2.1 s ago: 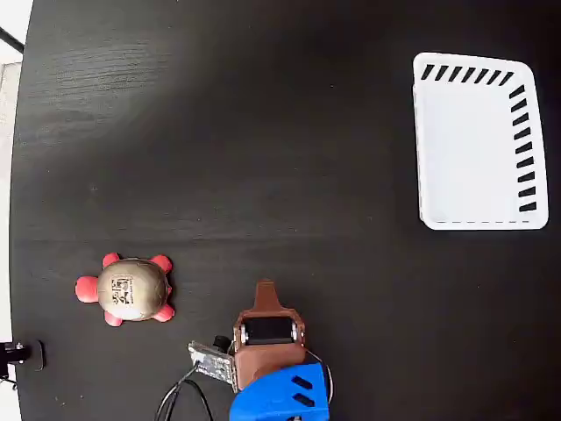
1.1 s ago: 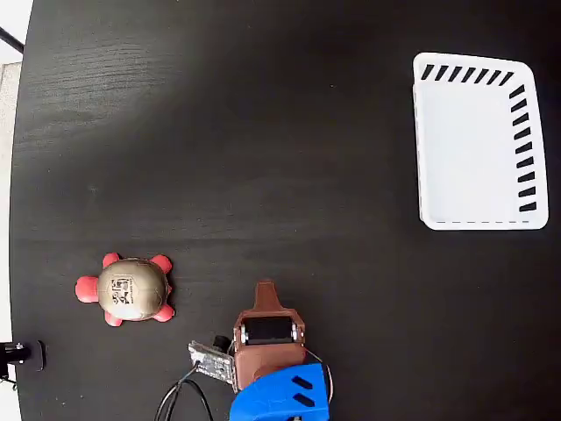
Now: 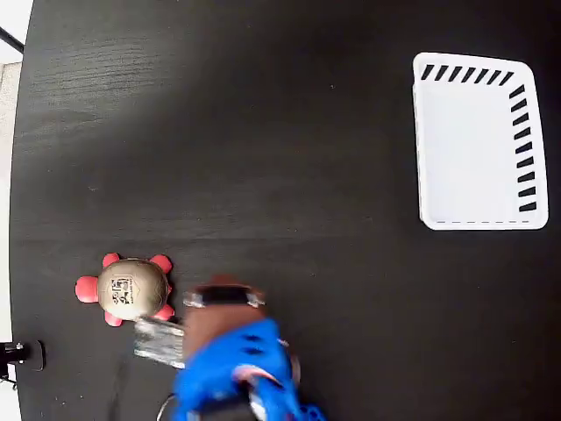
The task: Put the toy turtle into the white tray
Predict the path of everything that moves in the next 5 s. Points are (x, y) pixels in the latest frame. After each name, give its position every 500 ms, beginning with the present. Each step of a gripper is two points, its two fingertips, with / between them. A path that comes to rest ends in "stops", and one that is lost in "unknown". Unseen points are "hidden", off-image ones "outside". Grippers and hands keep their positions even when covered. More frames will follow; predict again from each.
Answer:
brown gripper on blue arm: (223, 277)/(223, 283) (147, 304)/(147, 310) (115, 302)/(116, 316) (110, 287)/(113, 320) (100, 274)/(108, 327) (104, 259)/(113, 325) (111, 252)/(121, 321) (117, 250)/(128, 321) (121, 254)/(131, 323) (123, 258)/(132, 323) (125, 261)/(133, 322)

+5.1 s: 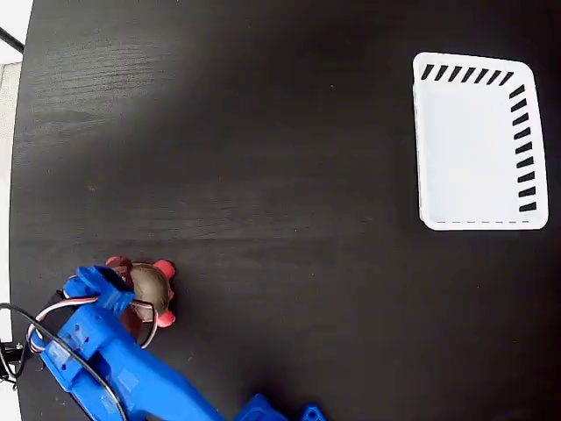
red and gold toy turtle: (131, 293) (131, 295) (137, 295) (135, 287) (201, 231) (335, 138) (438, 144) (481, 146) (484, 142) (478, 138) (479, 135)
brown gripper on blue arm: (125, 261)/(133, 322) (128, 272)/(133, 321) (133, 273)/(138, 321) (131, 264)/(136, 313) (203, 210)/(198, 256) (349, 119)/(325, 162) (457, 132)/(423, 162) (500, 137)/(464, 161) (502, 132)/(467, 156) (499, 128)/(461, 152) (503, 122)/(461, 152)

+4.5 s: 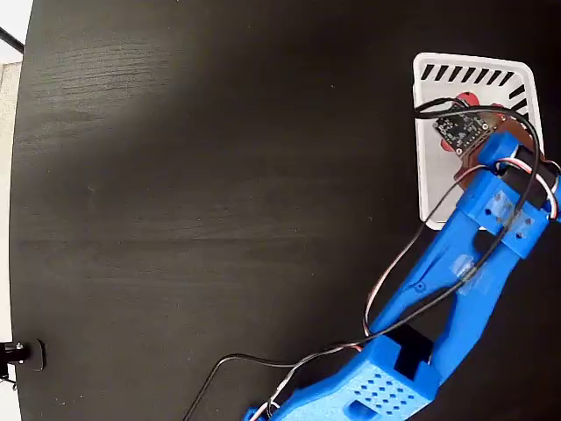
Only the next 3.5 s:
brown gripper on blue arm: (499, 127)/(461, 152) (503, 122)/(461, 152) (508, 117)/(461, 152) (476, 110)/(432, 148) (299, 98)/(285, 125) (261, 215)/(261, 224) (263, 277)/(263, 282) (259, 284)/(259, 289)

